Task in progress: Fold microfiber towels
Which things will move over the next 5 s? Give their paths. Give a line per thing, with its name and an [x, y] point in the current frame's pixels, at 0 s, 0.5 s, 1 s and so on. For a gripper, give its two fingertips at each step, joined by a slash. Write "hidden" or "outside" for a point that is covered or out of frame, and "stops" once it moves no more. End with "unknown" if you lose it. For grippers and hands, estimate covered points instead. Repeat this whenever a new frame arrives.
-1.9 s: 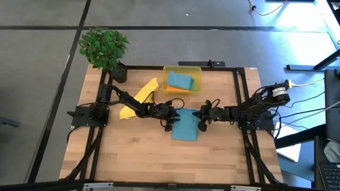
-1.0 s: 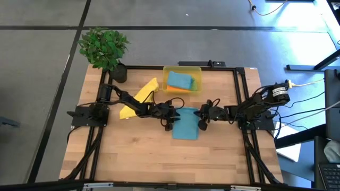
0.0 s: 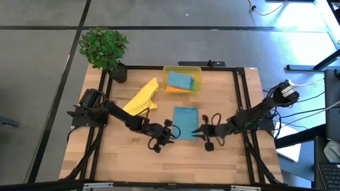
blue microfiber towel: [185, 124] [185, 124] [185, 124] [186, 123] [186, 122] [186, 122] [186, 122] [186, 122] [183, 130] [180, 137] [178, 141]
robot's left gripper: [176, 138]/[174, 142] [175, 135]/[172, 141] [177, 134]/[173, 140] [176, 130]/[174, 135] [175, 132]/[174, 134] [175, 132]/[174, 134] [175, 132]/[174, 134] [175, 132]/[174, 134] [174, 135]/[174, 135] [168, 148]/[168, 148] [166, 156]/[166, 156]
robot's right gripper: [192, 136]/[192, 133] [187, 145]/[186, 139] [190, 145]/[189, 140] [191, 144]/[191, 140] [194, 146]/[193, 139] [196, 141]/[195, 134] [197, 137]/[196, 130] [197, 135]/[196, 131] [195, 136]/[195, 136] [193, 150]/[193, 150] [190, 158]/[190, 158]

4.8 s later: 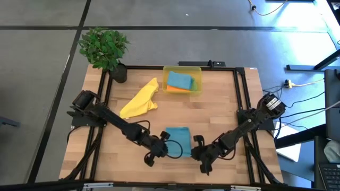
blue microfiber towel: [178, 142] [177, 140] [176, 136] [176, 133] [177, 137] [179, 143] [180, 145] [181, 142] [184, 137] [188, 139] [188, 137]
robot's left gripper: [167, 155]/[167, 155] [167, 148]/[167, 148] [164, 131]/[164, 131] [167, 131]/[167, 131] [167, 134]/[167, 134] [166, 150]/[166, 150] [169, 136]/[169, 136] [170, 130]/[170, 130] [170, 139]/[170, 139] [172, 133]/[172, 133] [173, 128]/[173, 128]
robot's right gripper: [192, 157]/[192, 157] [187, 150]/[187, 149] [187, 134]/[187, 133] [185, 134]/[185, 134] [185, 137]/[185, 137] [189, 154]/[189, 154] [191, 149]/[191, 149] [190, 141]/[190, 140] [193, 139]/[193, 139] [198, 143]/[198, 143] [199, 136]/[199, 136]

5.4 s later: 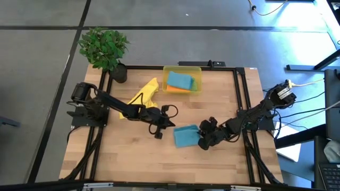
blue microfiber towel: [187, 136] [187, 135] [187, 135] [185, 132] [182, 125] [178, 125] stops
robot's left gripper: [175, 126]/[175, 126] [178, 131]/[177, 133] [180, 133]/[179, 135] [180, 128]/[179, 131] [176, 121]/[175, 124] [174, 122]/[173, 125] [173, 133]/[171, 140] [171, 132]/[168, 139] [172, 132]/[170, 138] [170, 126]/[168, 132] [170, 129]/[168, 133]
robot's right gripper: [198, 133]/[198, 132] [195, 129]/[197, 126] [193, 133]/[194, 130] [188, 128]/[189, 127] [184, 121]/[185, 119] stops

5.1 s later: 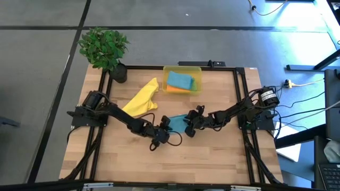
blue microfiber towel: [177, 125] [177, 124] [178, 125] [179, 124] [180, 125] [180, 125] [176, 123] [174, 117] [177, 92] [180, 68] [178, 76]
robot's left gripper: [170, 129]/[168, 132] [170, 131]/[169, 131] [171, 132]/[171, 132] [172, 131]/[172, 131] [173, 131]/[173, 131] [173, 132]/[173, 132] [172, 130]/[172, 131] [165, 117]/[164, 121] [163, 114]/[163, 119] stops
robot's right gripper: [184, 121]/[185, 118] [182, 122]/[183, 119] [185, 137]/[185, 129] [183, 136]/[183, 127] [182, 133]/[182, 124] [182, 131]/[182, 126] [179, 129]/[179, 129] [178, 116]/[178, 116] [184, 80]/[184, 79] [186, 60]/[186, 59] [181, 75]/[181, 74]

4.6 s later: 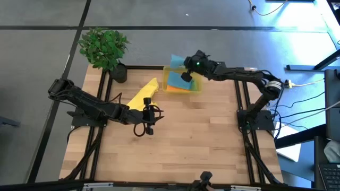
blue microfiber towel: [181, 63] [177, 79] [179, 82] stops
robot's left gripper: [164, 112]/[164, 116] [163, 112]/[164, 117] [163, 112]/[164, 117] [163, 113]/[163, 117] [163, 113]/[163, 117] [163, 114]/[163, 118] [163, 114]/[163, 118] [159, 110]/[160, 114] [142, 111]/[142, 115] [124, 116]/[125, 120] [119, 113]/[121, 120]
robot's right gripper: [184, 62]/[184, 62] [181, 78]/[181, 77] [182, 89]/[182, 87] [184, 94]/[184, 86] [175, 91]/[175, 86] [175, 85]/[176, 84] [175, 83]/[175, 82] [176, 84]/[176, 82] [173, 111]/[173, 108] [177, 119]/[176, 117] [178, 124]/[177, 122]

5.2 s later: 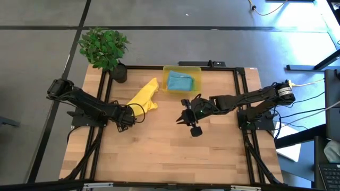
yellow microfiber towel: [141, 101] [141, 101] [143, 100] [147, 99] [151, 100] [153, 104] [153, 104] [153, 104] [152, 103] [155, 107] [172, 108]
robot's left gripper: [120, 112]/[122, 119] [121, 111]/[124, 117] [125, 115]/[125, 115] [137, 112]/[137, 112] [146, 102]/[146, 102] [146, 100]/[146, 100] [146, 100]/[146, 100] [146, 100]/[146, 100] [146, 100]/[146, 100] [139, 102]/[139, 102] [141, 95]/[141, 95]
robot's right gripper: [178, 124]/[177, 122] [177, 124]/[177, 122] [176, 126]/[175, 124] [171, 122]/[171, 120] [165, 119]/[164, 116] [158, 123]/[159, 115] [157, 120]/[158, 113] [156, 121]/[157, 114] [158, 117]/[158, 116] [176, 104]/[176, 104] [197, 97]/[197, 97]

